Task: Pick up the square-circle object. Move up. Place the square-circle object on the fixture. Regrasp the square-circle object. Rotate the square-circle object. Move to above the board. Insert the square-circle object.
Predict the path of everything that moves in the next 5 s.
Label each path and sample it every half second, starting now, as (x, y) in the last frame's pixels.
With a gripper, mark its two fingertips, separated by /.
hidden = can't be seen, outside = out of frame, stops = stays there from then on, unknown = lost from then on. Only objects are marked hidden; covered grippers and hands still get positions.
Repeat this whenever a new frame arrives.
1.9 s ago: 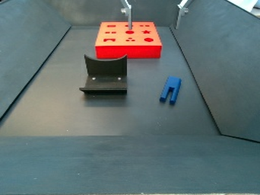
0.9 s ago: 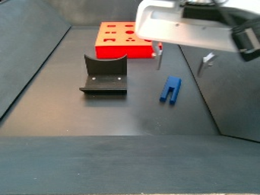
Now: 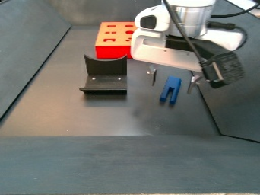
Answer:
blue two-pronged square-circle peg: (171, 89) (171, 89) (170, 89) (170, 88) (170, 88) (170, 84) (172, 72) (174, 58) (178, 42) (174, 28) (159, 23)
gripper: (154, 84)/(186, 91) (152, 89)/(182, 96) (153, 93)/(182, 100) (160, 94)/(173, 98) (158, 94)/(172, 97) (160, 91)/(173, 95) (162, 78)/(176, 82) (163, 66)/(178, 70) (166, 49)/(183, 53) (168, 31)/(186, 35) (149, 30)/(165, 31)

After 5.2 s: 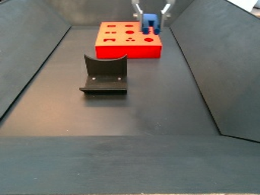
blue two-pronged square-circle peg: (151, 23) (138, 22) (126, 17) (117, 13) (107, 12) (106, 37) hidden hidden hidden hidden (106, 70)
gripper: (143, 30)/(158, 30) (130, 29)/(145, 29) (117, 26)/(134, 26) (109, 26)/(125, 25) (98, 25)/(115, 24) (99, 45)/(114, 44) (100, 65)/(113, 65) (99, 80)/(112, 80) (88, 71)/(118, 71) (84, 52)/(117, 52) (83, 26)/(117, 24)

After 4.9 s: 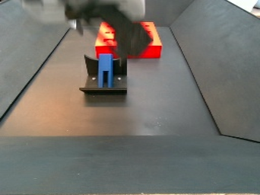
blue two-pronged square-circle peg: (106, 70) (106, 70) (106, 70) (106, 70) (106, 70) (106, 70) (106, 70) (106, 69) (108, 68) (110, 67) (124, 51)
gripper: (83, 32)/(117, 30) (86, 7)/(119, 4) (85, 8)/(119, 4) (85, 9)/(119, 5) (85, 8)/(121, 5) (85, 6)/(122, 3) (87, 17)/(122, 14) (91, 43)/(123, 40) (93, 61)/(122, 59) (103, 68)/(116, 66) (117, 52)/(131, 50)

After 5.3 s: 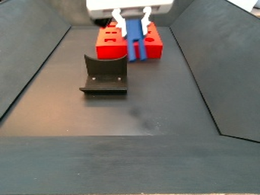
blue two-pronged square-circle peg: (135, 38) (147, 26) (158, 14) (168, 4) (169, 4) (170, 5) stops
gripper: (129, 38)/(144, 37) (154, 12)/(171, 11) outside (159, 1)/(176, 2) (161, 1)/(176, 4) outside/(176, 3) outside/(173, 3) outside/(170, 3) outside/(167, 3) (174, 0)/(165, 3) (176, 1)/(163, 2)

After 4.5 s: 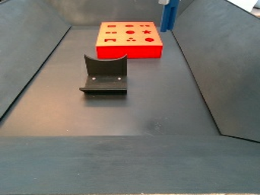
blue two-pronged square-circle peg: (171, 5) (171, 5) (170, 5) (169, 19) (167, 34) (164, 54) (162, 66) stops
gripper: (174, 0)/(165, 3) (176, 1)/(163, 2) (178, 2)/(161, 1) (178, 11)/(162, 11) (173, 35)/(158, 35) (169, 53)/(156, 53) (167, 65)/(154, 65) (174, 64)/(146, 64) (174, 64)/(146, 64) (174, 64)/(146, 64) (175, 60)/(146, 60)

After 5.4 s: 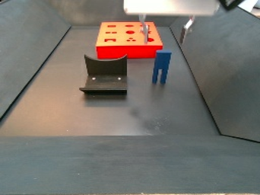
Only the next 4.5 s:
gripper: (179, 43)/(148, 43) (180, 37)/(149, 39) (176, 35)/(152, 41) (172, 34)/(157, 43) (167, 32)/(163, 44) (162, 32)/(169, 45) (157, 32)/(174, 44) (153, 33)/(178, 43) (150, 35)/(181, 41) (149, 37)/(181, 39)

